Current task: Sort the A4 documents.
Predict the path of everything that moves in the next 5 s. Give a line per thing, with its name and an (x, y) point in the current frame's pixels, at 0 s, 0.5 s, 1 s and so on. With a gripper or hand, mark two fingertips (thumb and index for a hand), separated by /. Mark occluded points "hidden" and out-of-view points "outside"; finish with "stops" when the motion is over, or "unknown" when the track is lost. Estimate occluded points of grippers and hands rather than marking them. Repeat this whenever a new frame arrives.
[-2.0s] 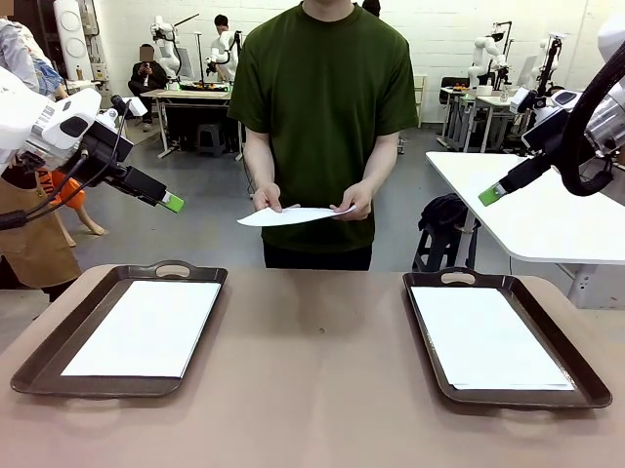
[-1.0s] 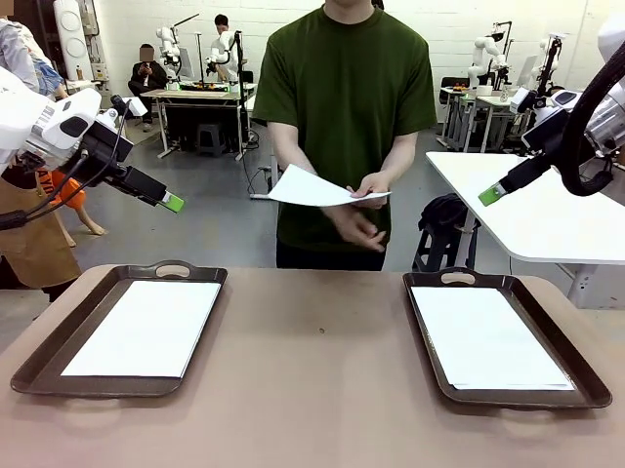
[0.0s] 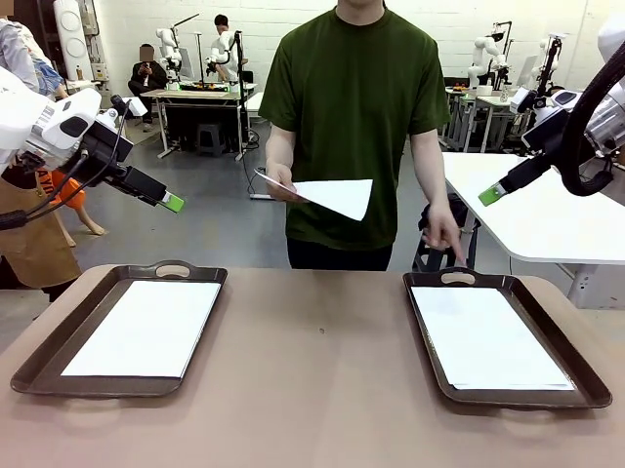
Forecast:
robot's right gripper: (485, 201)/(482, 202) (485, 201)/(482, 202) (485, 201)/(482, 202) (480, 204)/(478, 203) (425, 222)/(426, 202) (384, 205)/(387, 174) (365, 208)/(368, 172) (361, 208)/(364, 173) (353, 208)/(354, 189) (350, 198)/(350, 195) (350, 197)/(350, 196)

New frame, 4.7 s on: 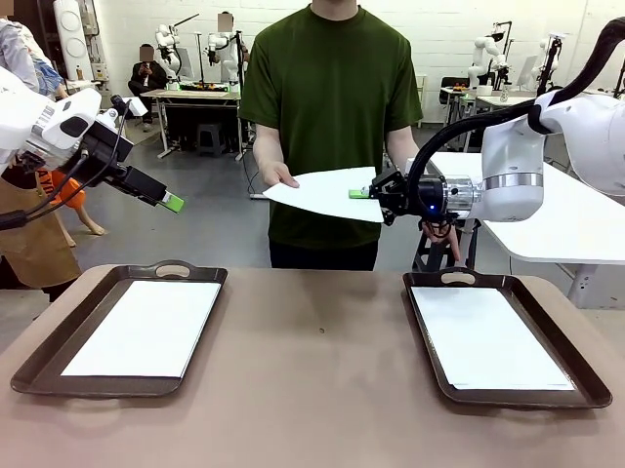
white A4 paper sheet: (328, 194) (328, 195) (328, 196) (329, 197) (328, 199) (344, 210) (387, 230) (426, 253) (448, 289) (470, 319) (488, 326)
hand on the left: (298, 186)/(299, 197) (295, 187)/(294, 198) (293, 187)/(289, 200) (287, 191)/(284, 202) (280, 200)/(278, 209) (273, 220)/(271, 227) (269, 245)/(265, 250) (267, 265)/(260, 269) stops
robot's right gripper: (350, 198)/(350, 195) (350, 197)/(350, 197) (351, 196)/(351, 195) (351, 196)/(351, 195) (351, 196)/(351, 195) (360, 191)/(360, 191) (441, 198)/(441, 197) (445, 242)/(445, 242) (466, 284)/(466, 283) (484, 307)/(484, 306) (507, 313)/(506, 313)

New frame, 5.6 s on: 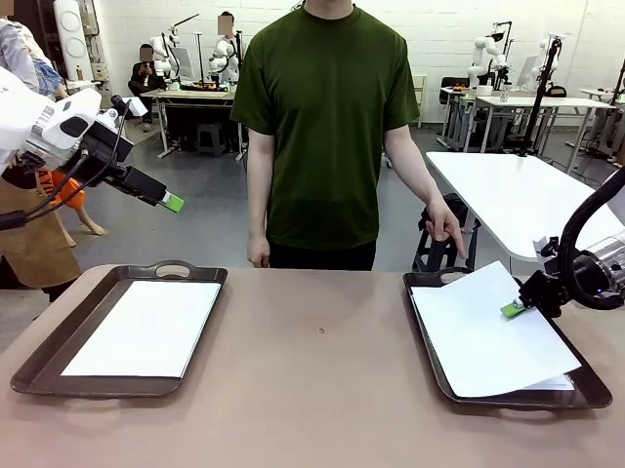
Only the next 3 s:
white A4 paper sheet: (490, 332) (503, 336) stops
hand on the right: (438, 238)/(464, 258) (437, 238)/(463, 258) (436, 239)/(460, 259) (436, 239)/(460, 258) (391, 248)/(384, 247) (380, 257)/(383, 261) (381, 260)/(384, 264)
robot's right gripper: (509, 320)/(505, 311) (531, 328)/(515, 310) (551, 320)/(525, 304) (553, 311)/(525, 296) stops

